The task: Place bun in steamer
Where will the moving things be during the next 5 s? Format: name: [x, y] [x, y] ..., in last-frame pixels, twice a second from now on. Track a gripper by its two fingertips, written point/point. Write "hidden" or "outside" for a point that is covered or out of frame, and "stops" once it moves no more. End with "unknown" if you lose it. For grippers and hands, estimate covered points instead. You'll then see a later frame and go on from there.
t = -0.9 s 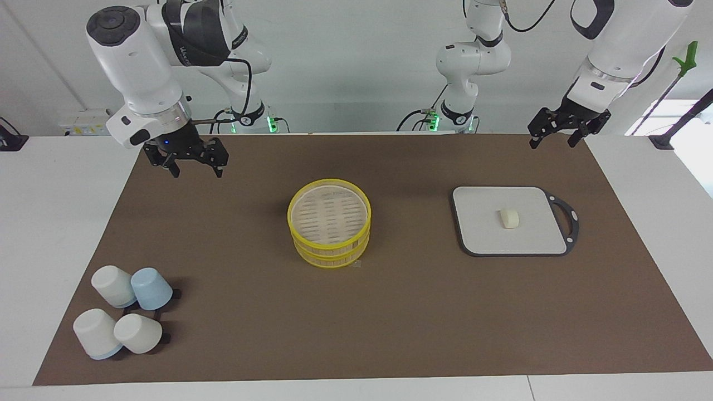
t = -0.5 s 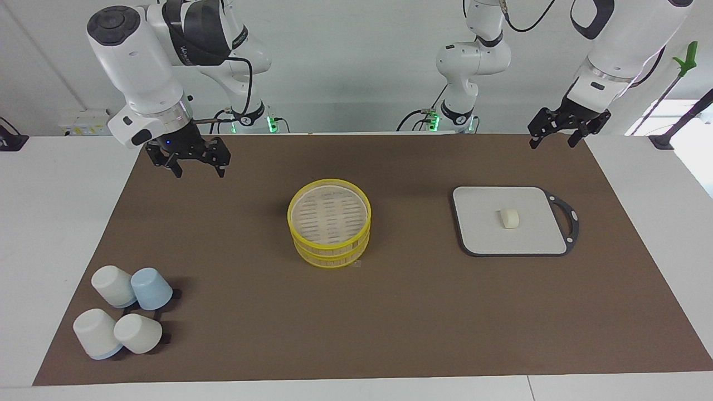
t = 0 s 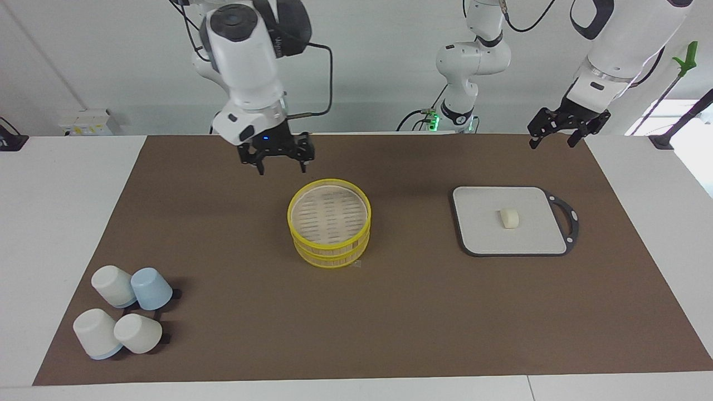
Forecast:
yellow-rimmed bamboo steamer lid: [329, 216] [329, 216] [329, 216] [328, 216] [319, 210] [266, 203] [183, 190] [155, 187] stops
small white bun: [509, 218] [509, 218] [509, 218] [509, 218] [509, 218] [510, 219] [505, 218] [431, 215] [362, 223] [343, 233] [336, 233]
robot's left gripper: [535, 146]/[570, 145] [517, 189]/[548, 187] [503, 213]/[532, 212] [501, 222]/[529, 220] [497, 222]/[525, 221] [501, 222]/[515, 221] [507, 220]/[510, 220] [420, 215]/[425, 214] [344, 226]/[348, 225] [337, 236]/[345, 234] [326, 233]/[355, 227]
robot's right gripper: [271, 172]/[309, 171] [354, 190]/[388, 189] [357, 203]/[388, 201] [363, 206]/[377, 205] [364, 207]/[367, 206] [316, 196]/[320, 196] [225, 170]/[229, 169] [196, 170]/[200, 169] [203, 170]/[207, 169] stops

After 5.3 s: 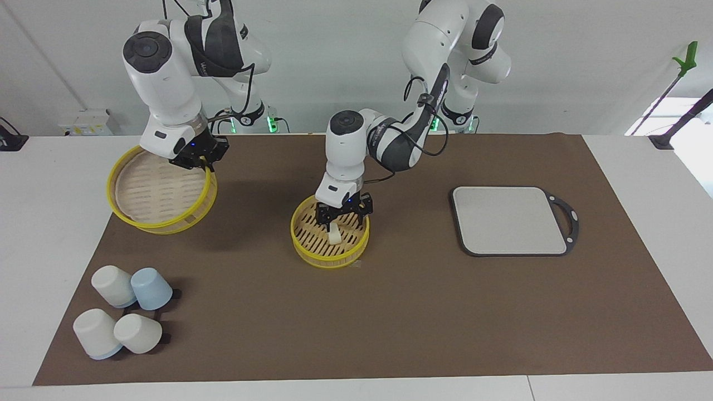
yellow-rimmed bamboo steamer lid: [162, 187] [218, 184] [311, 201] [324, 212] [328, 215] stops
robot's left gripper: [328, 231]/[357, 224] [410, 207]/[443, 196] [522, 183]/[557, 175] [530, 168]/[566, 163] [527, 161]/[563, 157] stops
robot's right gripper: [208, 171]/[212, 170] [265, 170]/[268, 169] [355, 193]/[358, 193] [363, 205]/[366, 204] [366, 210]/[369, 210] [366, 211]/[369, 210] [365, 211]/[369, 210] [354, 212]/[376, 208] [295, 204]/[331, 204] [205, 183]/[243, 182] [198, 162]/[236, 162]

